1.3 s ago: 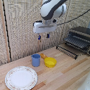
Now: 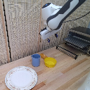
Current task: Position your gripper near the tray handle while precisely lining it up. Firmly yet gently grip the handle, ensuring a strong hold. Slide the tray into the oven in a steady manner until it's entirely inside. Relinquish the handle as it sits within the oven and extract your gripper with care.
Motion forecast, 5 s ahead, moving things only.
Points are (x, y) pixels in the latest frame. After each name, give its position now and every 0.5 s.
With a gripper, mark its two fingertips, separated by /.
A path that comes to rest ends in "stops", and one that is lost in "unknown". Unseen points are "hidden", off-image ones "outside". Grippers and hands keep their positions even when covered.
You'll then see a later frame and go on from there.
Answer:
gray ribbed metal tray: (78, 41) (78, 41) (78, 41) (78, 41) (78, 41) (78, 41) (78, 41) (78, 41) (79, 40) (80, 40) (81, 40)
gripper: (56, 37)/(50, 41) (60, 37)/(54, 42) (64, 37)/(59, 43) (67, 39)/(62, 45) (70, 40)/(66, 46) (71, 40)/(68, 45) (72, 41)/(69, 45) (72, 42)/(71, 43) (72, 42)/(71, 43) (72, 42)/(72, 42) (72, 42)/(72, 42)

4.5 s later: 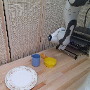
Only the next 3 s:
gray ribbed metal tray: (80, 40) (81, 40) (81, 40) (81, 40) (83, 39) (85, 38) (86, 38)
gripper: (72, 42)/(72, 42) (72, 42)/(72, 42) (72, 42)/(72, 42) (72, 42)/(72, 42) (75, 42)/(75, 42) (78, 41)/(78, 41) (78, 41)/(78, 41)

